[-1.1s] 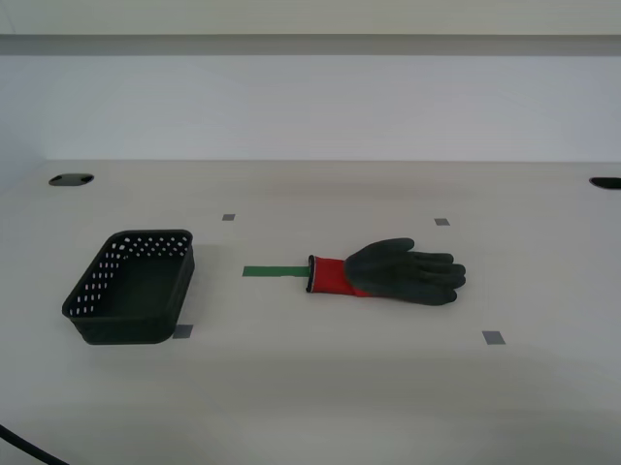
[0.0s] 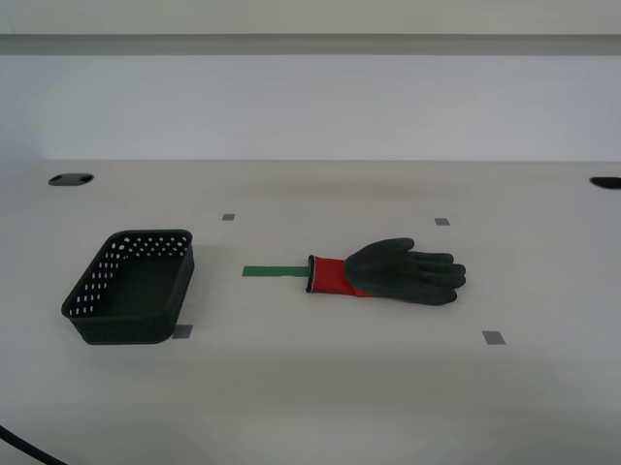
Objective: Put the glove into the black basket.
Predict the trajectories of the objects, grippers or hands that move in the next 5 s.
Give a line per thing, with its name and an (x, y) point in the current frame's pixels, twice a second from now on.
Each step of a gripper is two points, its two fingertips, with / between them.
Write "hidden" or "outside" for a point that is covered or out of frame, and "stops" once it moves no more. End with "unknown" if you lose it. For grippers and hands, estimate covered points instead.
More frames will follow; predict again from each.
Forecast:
robot's left gripper: outside outside outside outside (368, 20)/(368, 20) (412, 156)/(412, 156) (398, 241)/(398, 241) (412, 255)/(412, 255) (380, 257)/(411, 272) (373, 272)/(402, 287) (392, 268)/(392, 268)

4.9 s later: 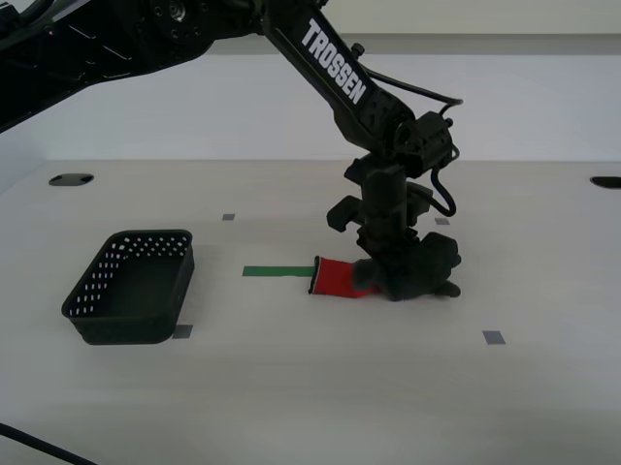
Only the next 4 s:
black glove with red cuff: (388, 273) (406, 239) (333, 125) (236, 109) (180, 117) (137, 144) (114, 223) (114, 246) (118, 268)
robot's left gripper: (390, 273)/(390, 273) (400, 230)/(400, 230) (337, 115)/(337, 115) (239, 100)/(239, 100) (171, 86)/(171, 86) (125, 127)/(126, 128) (116, 208)/(116, 208) (122, 248)/(122, 248) (121, 263)/(133, 263)

